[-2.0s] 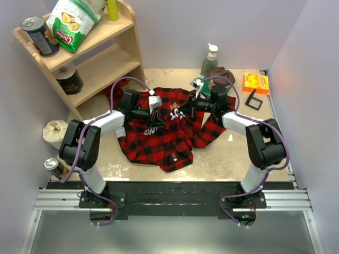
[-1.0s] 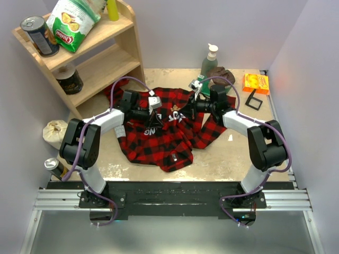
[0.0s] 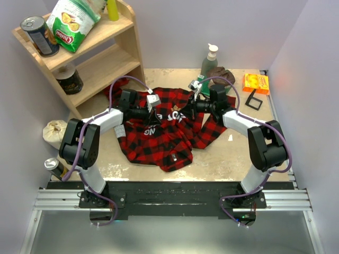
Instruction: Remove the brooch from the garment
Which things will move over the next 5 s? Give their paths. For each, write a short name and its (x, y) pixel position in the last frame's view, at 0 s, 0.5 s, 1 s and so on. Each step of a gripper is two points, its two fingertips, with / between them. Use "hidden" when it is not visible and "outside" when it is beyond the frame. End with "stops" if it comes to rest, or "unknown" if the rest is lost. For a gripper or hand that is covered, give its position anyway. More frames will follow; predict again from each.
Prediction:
gold leaf brooch: (176, 109) (179, 106) (181, 104) (183, 101) (187, 99) (190, 97) (190, 99) (191, 100) (193, 97) (196, 89) (200, 85)
left gripper: (160, 124)/(161, 123) (157, 124)/(157, 123) (153, 125)/(154, 124) (151, 127)/(152, 125) (150, 134)/(153, 131) (158, 147)/(161, 144) (163, 158)/(166, 154) (161, 164)/(164, 160) (148, 169)/(152, 166) (147, 155)/(150, 152) (158, 137)/(162, 133)
right gripper: (180, 110)/(180, 112) (181, 108)/(182, 110) (183, 106)/(183, 108) (185, 104)/(185, 105) (188, 102)/(189, 103) (191, 100)/(191, 102) (192, 101)/(192, 103) (192, 102)/(193, 104) (194, 99)/(194, 101) (197, 92)/(197, 94) (201, 88)/(202, 89)

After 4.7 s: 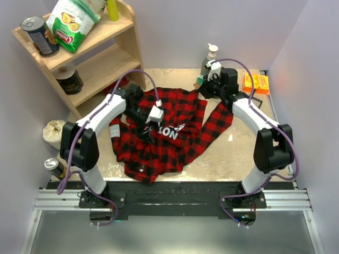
gold leaf brooch: (197, 85) (203, 85) (208, 84) (209, 87) (206, 93) (201, 102) (195, 110) (190, 117) stops
red plaid shirt: (162, 129) (162, 129) (162, 129) (163, 126) (165, 123) stops
left gripper: (151, 144)/(155, 141) (163, 132)/(167, 128) (174, 121)/(180, 115) (176, 113)/(182, 107) (171, 107)/(177, 102) (170, 103)/(178, 99) (177, 110)/(183, 106) (183, 116)/(188, 114) (186, 120)/(190, 118) (189, 123)/(191, 121) (189, 122)/(191, 120)
right gripper: (198, 88)/(199, 89) (203, 87)/(204, 89) (208, 87)/(209, 89) (208, 91)/(209, 92) (206, 96)/(206, 98) (202, 105)/(203, 107) (197, 113)/(198, 114) (192, 120)/(193, 121) stops

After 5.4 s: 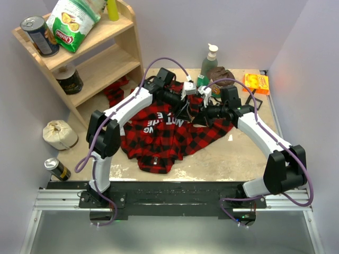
left gripper: (189, 121)/(191, 119) (189, 121)/(191, 119) (189, 120)/(191, 119) (190, 120)/(191, 119) (190, 120)/(191, 119) (190, 120)/(191, 119) (190, 120)/(191, 119) (190, 120)/(191, 119) (190, 120)/(192, 119) (188, 118)/(190, 116) (182, 114)/(186, 113)

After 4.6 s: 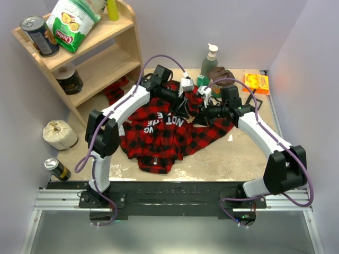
left gripper: (188, 118)/(190, 116) (181, 113)/(185, 112) (177, 114)/(183, 112) (177, 117)/(182, 114) (177, 120)/(183, 118) (177, 122)/(183, 120) (176, 126)/(181, 123) (175, 131)/(181, 127) (176, 134)/(181, 131) (171, 124)/(176, 121) (165, 115)/(171, 112)

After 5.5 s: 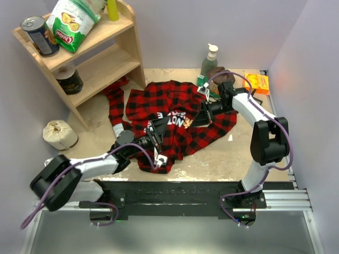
gold leaf brooch: (188, 123) (188, 128) (185, 137) (185, 138) (185, 139) (185, 140) (185, 140) (185, 140) (185, 140) (185, 136) (184, 134)
left gripper: (165, 121)/(169, 117) (178, 127)/(182, 124) (184, 131)/(187, 128) (184, 133)/(187, 129) (183, 134)/(186, 132) (184, 135)/(187, 133) (184, 136)/(187, 134) (185, 137)/(187, 136) (185, 137)/(187, 136) (183, 134)/(184, 133) (182, 133)/(183, 131)
right gripper: (190, 125)/(191, 126) (190, 131)/(191, 132) (188, 138)/(189, 139) (188, 139)/(189, 140) (188, 141)/(189, 142) (188, 141)/(189, 142) (188, 141)/(189, 143) (188, 142)/(189, 143) (188, 142)/(190, 143) (191, 135)/(195, 137) (195, 129)/(201, 131)

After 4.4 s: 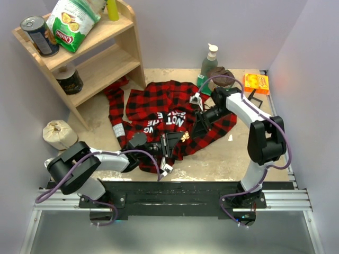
left gripper: (183, 134)/(184, 133) (182, 133)/(183, 131) (180, 132)/(181, 131) (178, 134)/(179, 133) (177, 137)/(178, 136) (177, 139)/(178, 138) (177, 139)/(178, 137) (177, 138)/(178, 136) (178, 136)/(179, 134) stops
right gripper: (191, 136)/(194, 138) (195, 130)/(200, 132) (199, 126)/(207, 129) (201, 127)/(214, 131) (202, 125)/(215, 132) (204, 125)/(216, 134) (206, 129)/(216, 140) (201, 124)/(205, 135) (193, 127)/(194, 135) (186, 131)/(187, 136) (183, 131)/(184, 135)

